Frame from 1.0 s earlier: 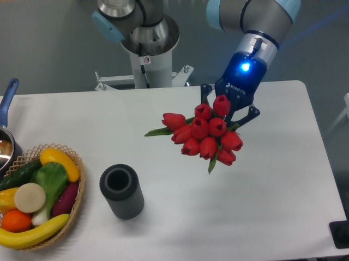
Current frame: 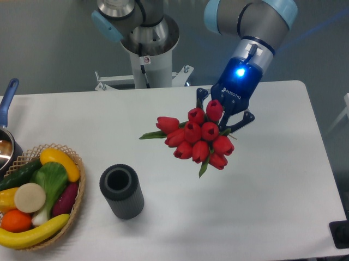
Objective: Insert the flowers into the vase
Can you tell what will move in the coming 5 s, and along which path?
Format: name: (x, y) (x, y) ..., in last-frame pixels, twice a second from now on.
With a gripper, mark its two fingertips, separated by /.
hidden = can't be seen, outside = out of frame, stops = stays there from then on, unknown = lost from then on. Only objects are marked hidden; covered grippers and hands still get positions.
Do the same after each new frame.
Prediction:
red tulip bouquet: (195, 137) (172, 138) (130, 126) (109, 119) (89, 112) (84, 121) (95, 143) (102, 159) (101, 167) (102, 171) (119, 171)
gripper: (210, 145)/(200, 140) (189, 154)/(180, 147) (142, 150)/(135, 142) (107, 150)/(102, 142) (98, 140)/(93, 131) (90, 147)/(85, 138) (101, 165)/(97, 156) (107, 177)/(102, 168) (107, 181)/(102, 172) (106, 186)/(101, 175) (122, 194)/(107, 165)

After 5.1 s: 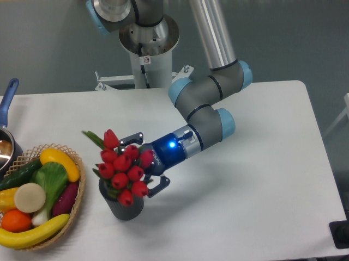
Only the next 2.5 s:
red tulip bouquet: (123, 171) (117, 176) (113, 178) stops
gripper: (126, 194)/(109, 162) (128, 195)/(110, 163) (130, 194)/(112, 163) (155, 179)/(134, 153) (216, 151)/(188, 134) (265, 108)/(235, 100)

